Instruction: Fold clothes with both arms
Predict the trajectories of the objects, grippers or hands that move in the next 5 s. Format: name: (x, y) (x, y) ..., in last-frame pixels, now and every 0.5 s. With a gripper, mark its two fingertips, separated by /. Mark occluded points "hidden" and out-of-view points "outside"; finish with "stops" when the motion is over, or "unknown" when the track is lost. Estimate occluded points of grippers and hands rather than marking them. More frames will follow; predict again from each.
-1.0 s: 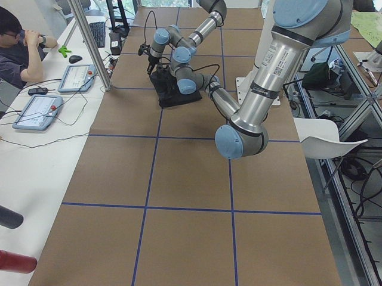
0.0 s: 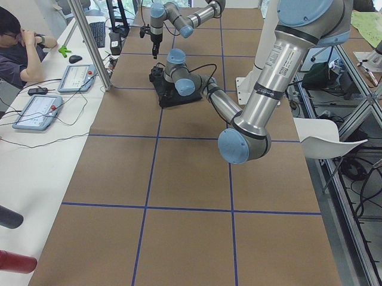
robot's left gripper: (164, 102)/(168, 90) (149, 122)/(158, 111) (147, 154)/(156, 139) (152, 182)/(160, 164) (158, 197)/(165, 178) (159, 197)/(166, 177) (164, 202)/(170, 183) (173, 212)/(178, 191) (174, 215)/(180, 193) (172, 218)/(179, 197) (173, 207)/(179, 186)
robot's right gripper: (154, 60)/(156, 56) (169, 38)/(169, 31) (179, 18)/(178, 12) (193, 5)/outside (198, 4)/outside stops

